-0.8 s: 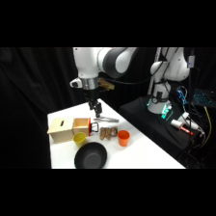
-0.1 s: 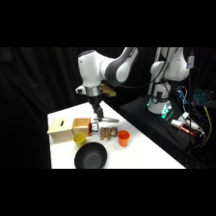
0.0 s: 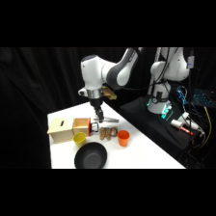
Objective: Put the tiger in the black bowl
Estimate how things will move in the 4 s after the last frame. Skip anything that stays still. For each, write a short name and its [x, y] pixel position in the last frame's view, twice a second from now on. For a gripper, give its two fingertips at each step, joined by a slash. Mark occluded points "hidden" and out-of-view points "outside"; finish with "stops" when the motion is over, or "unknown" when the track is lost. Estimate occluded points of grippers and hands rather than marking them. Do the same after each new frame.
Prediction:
plush tiger toy: [108, 133] [108, 133] [108, 133] [108, 133] [109, 132] [105, 126] [100, 131] [95, 143] [90, 155]
gripper: [97, 114]/[101, 122] [103, 120]/[105, 129] [105, 126]/[107, 135] [106, 131]/[108, 138] [107, 132]/[107, 134] [104, 125]/[105, 127] [97, 131]/[98, 133] [90, 144]/[91, 147] [84, 148]/[89, 157]

